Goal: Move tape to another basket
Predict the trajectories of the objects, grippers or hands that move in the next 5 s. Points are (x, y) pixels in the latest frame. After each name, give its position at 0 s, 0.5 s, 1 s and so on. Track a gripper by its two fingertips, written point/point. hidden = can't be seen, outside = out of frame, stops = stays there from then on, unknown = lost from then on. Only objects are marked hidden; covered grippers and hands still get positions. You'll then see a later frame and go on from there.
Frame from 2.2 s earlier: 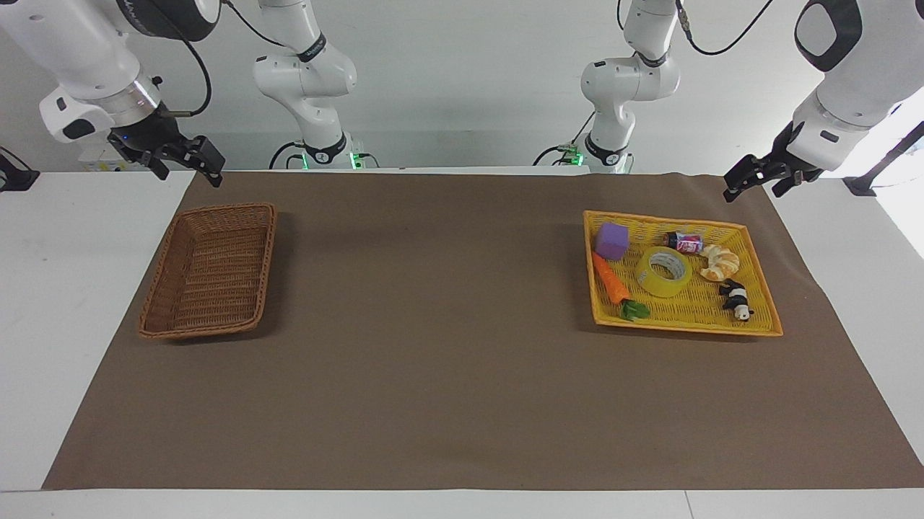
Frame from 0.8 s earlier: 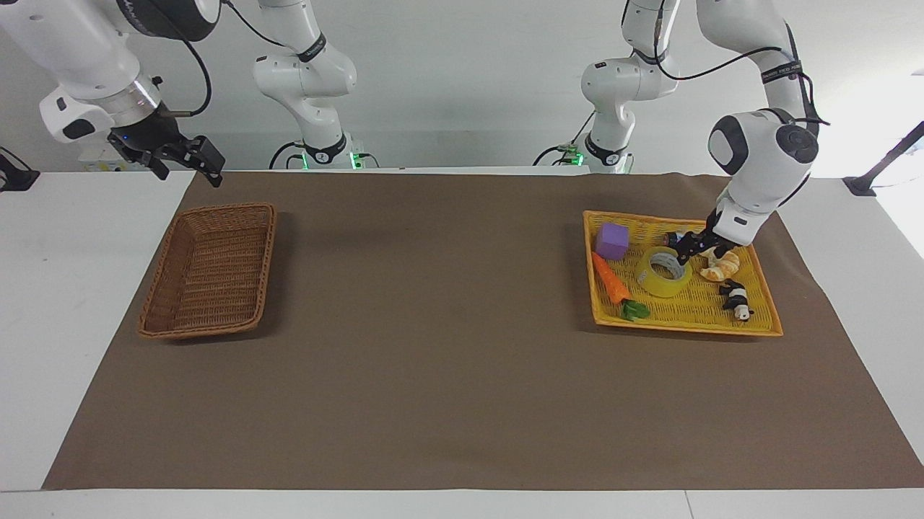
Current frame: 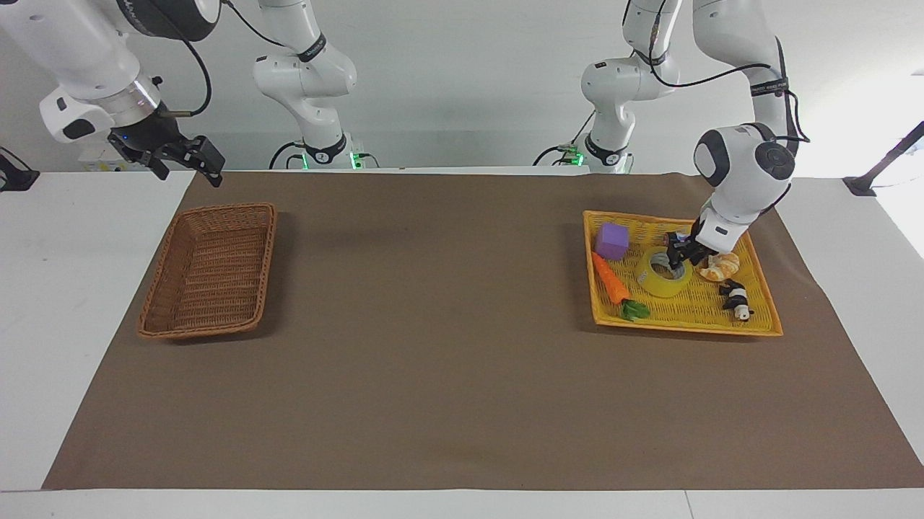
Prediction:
yellow tape roll: (664, 271) (664, 271) (664, 271) (662, 264) (631, 231) (587, 229) (579, 228) (574, 226) (570, 224) (567, 223) (560, 220)
robot's left gripper: (674, 267)/(693, 263) (669, 268)/(689, 265) (665, 271)/(680, 269) (680, 267)/(688, 266) (631, 237)/(640, 236) (599, 236)/(607, 235) (589, 234)/(598, 233) (587, 234)/(595, 233) (581, 232)/(590, 231) (577, 231)/(585, 230) (568, 228)/(577, 227)
robot's right gripper: (167, 176)/(216, 183) (167, 176)/(216, 183) (167, 176)/(216, 183) (167, 176)/(216, 183) (167, 176)/(216, 183) (167, 176)/(216, 183) (185, 179)/(236, 176) (291, 198)/(326, 172) (415, 232)/(439, 202) (497, 228)/(522, 200) (508, 227)/(533, 199)

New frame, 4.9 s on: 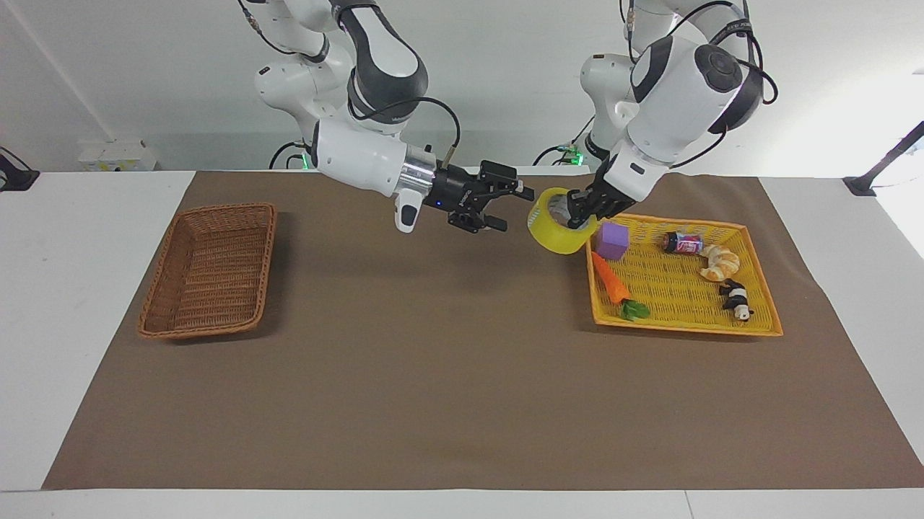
yellow tape roll: (562, 221) (556, 219) (556, 219) (556, 219) (556, 219) (556, 219) (556, 219) (555, 220) (549, 223) (447, 251) (284, 268)
robot's left gripper: (571, 229)/(580, 228) (567, 228)/(576, 227) (567, 228)/(576, 228) (567, 228)/(576, 228) (568, 228)/(576, 228) (568, 228)/(576, 228) (567, 228)/(576, 228) (565, 208)/(599, 205) (702, 215)/(741, 210) (761, 209)/(805, 206) (755, 210)/(800, 207)
robot's right gripper: (507, 226)/(532, 197) (516, 229)/(542, 203) (517, 229)/(542, 203) (517, 229)/(543, 203) (527, 225)/(553, 199) (529, 226)/(551, 204) (535, 223)/(550, 209) (534, 225)/(549, 211) (529, 227)/(544, 213) (428, 255)/(439, 242) (269, 272)/(274, 261)

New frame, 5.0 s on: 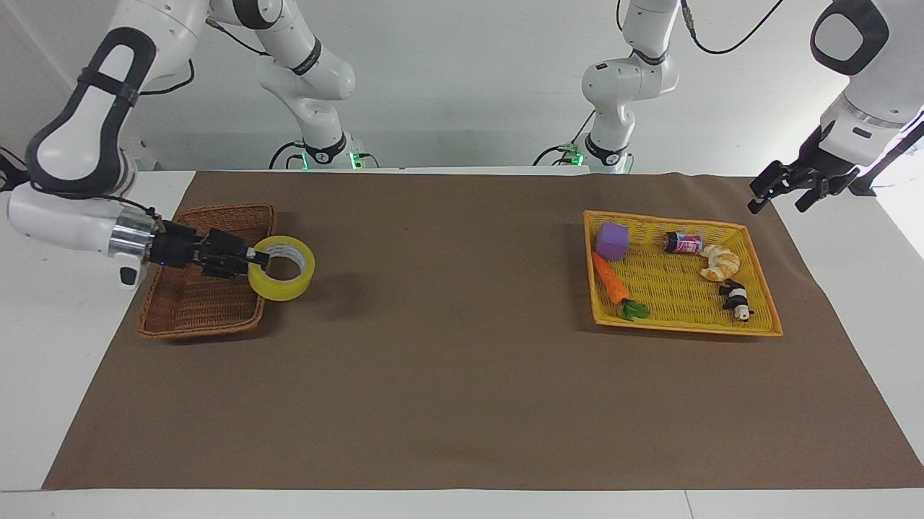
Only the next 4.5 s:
yellow tape roll: (282, 268) (239, 262) (223, 258) (227, 261) (227, 264) stops
robot's left gripper: (755, 210)/(800, 207) (755, 210)/(800, 207) (755, 210)/(800, 207) (755, 210)/(800, 207) (755, 210)/(799, 207) (755, 210)/(799, 207) (745, 211)/(792, 209) (719, 200)/(769, 201) stops
robot's right gripper: (268, 272)/(272, 261) (217, 267)/(223, 255) (203, 262)/(209, 249) (212, 268)/(219, 256) (213, 266)/(221, 254) (193, 273)/(211, 250) (165, 262)/(197, 235) (161, 225)/(210, 209) (159, 185)/(213, 179) (166, 186)/(221, 181)

